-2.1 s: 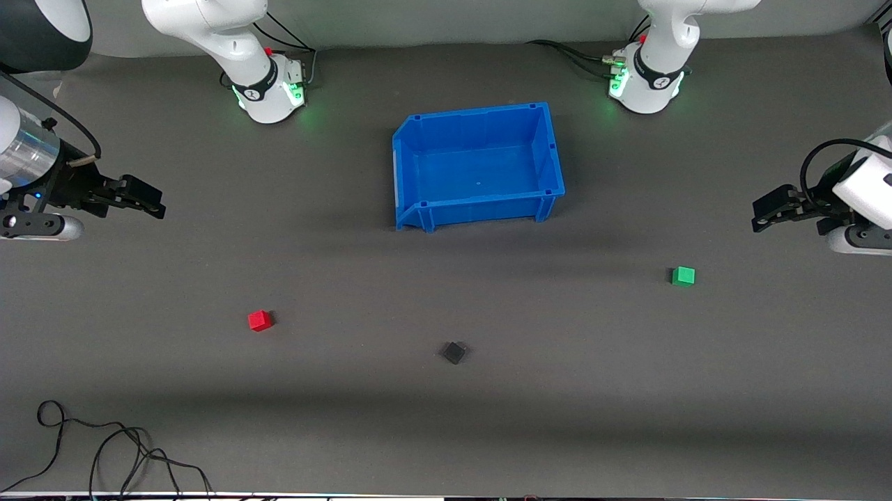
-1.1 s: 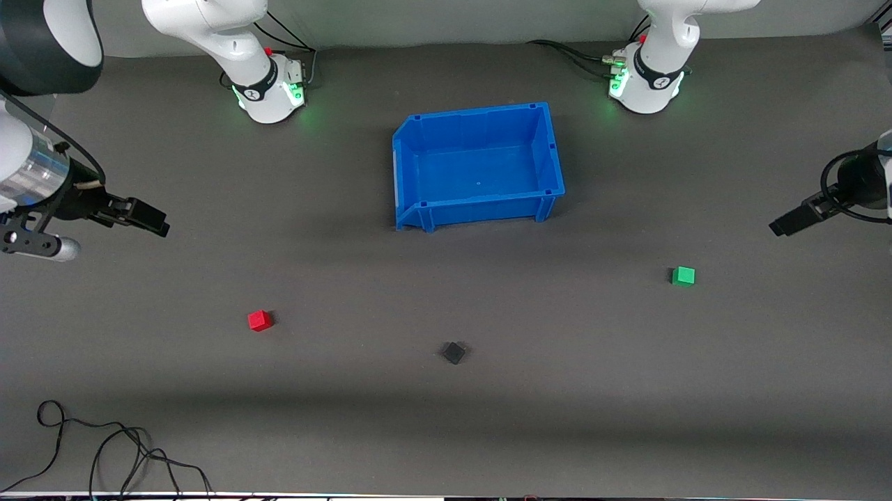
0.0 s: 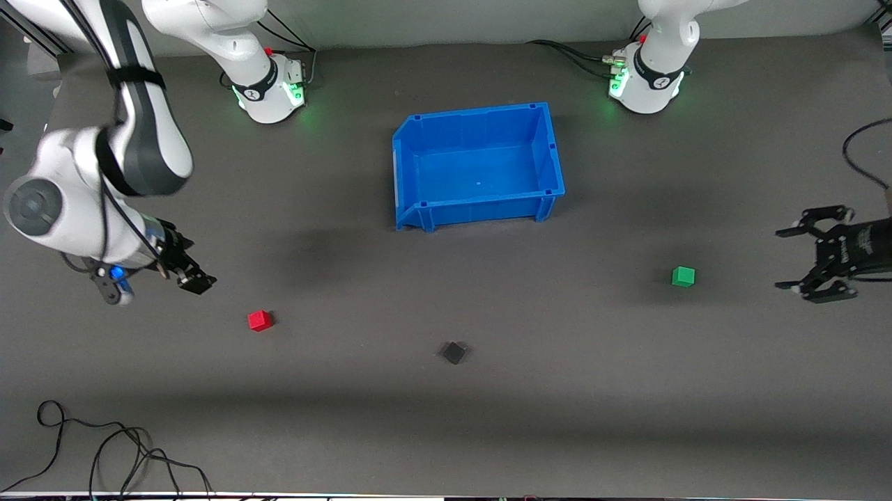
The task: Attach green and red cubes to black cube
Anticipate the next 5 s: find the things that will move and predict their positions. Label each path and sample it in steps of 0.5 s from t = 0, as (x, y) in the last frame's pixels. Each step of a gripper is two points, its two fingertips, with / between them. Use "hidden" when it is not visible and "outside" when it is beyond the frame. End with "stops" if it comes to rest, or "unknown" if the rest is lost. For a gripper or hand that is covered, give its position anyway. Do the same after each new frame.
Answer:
red cube: (259, 320) (259, 320) (259, 320) (259, 320) (259, 320) (263, 323) (306, 324) (350, 326) (386, 330) (421, 334) (430, 340)
green cube: (683, 276) (683, 276) (683, 276) (683, 276) (683, 276) (683, 278) (676, 305) (650, 328) (608, 339) (566, 351) (555, 353)
robot's left gripper: (776, 284)/(777, 237) (731, 296)/(735, 256) (704, 302)/(706, 266) (694, 294)/(695, 259) (690, 293)/(690, 262) (686, 286)/(686, 272) (697, 311)/(695, 296) (643, 348)/(641, 331) (594, 360)/(591, 343) (569, 361)/(566, 345) (557, 362)/(555, 346)
robot's right gripper: (192, 248)/(213, 282) (219, 272)/(232, 305) (230, 296)/(239, 330) (244, 304)/(254, 337) (251, 314)/(257, 335) (255, 322)/(259, 336) (299, 324)/(300, 339) (361, 327)/(360, 344) (405, 337)/(405, 353) (423, 330)/(421, 345) (428, 334)/(424, 349)

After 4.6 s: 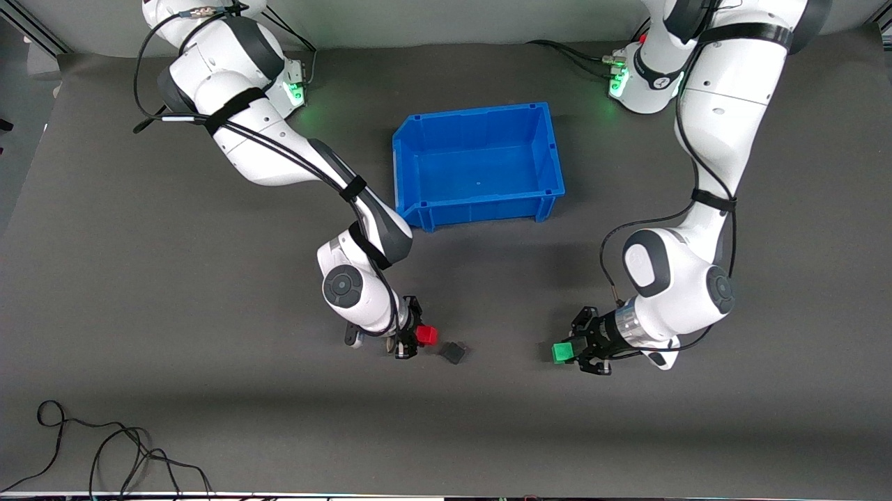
red cube: (425, 334) (431, 341) (435, 347) (445, 343) (454, 337) stops
green cube: (562, 352) (554, 353) (553, 356) (552, 355) (534, 350) (510, 343) (496, 337) stops
black cube: (453, 354) (453, 354) (454, 354) (463, 347) (471, 340) stops
robot's left gripper: (567, 361)/(564, 345) (557, 362)/(554, 346) (557, 365)/(554, 349) (557, 365)/(554, 349) (539, 359)/(536, 344) (509, 350)/(508, 335) (498, 345)/(496, 330) (493, 343)/(491, 326) (505, 356)/(502, 319) (596, 350)/(604, 310) (700, 298)/(727, 264)
robot's right gripper: (423, 330)/(421, 345) (428, 334)/(425, 349) (434, 342)/(430, 357) (445, 337)/(442, 352) (450, 333)/(449, 348) (451, 331)/(452, 346) (451, 322)/(452, 345) (439, 309)/(443, 345) (370, 300)/(373, 339) (275, 244)/(296, 280) (191, 229)/(231, 249)

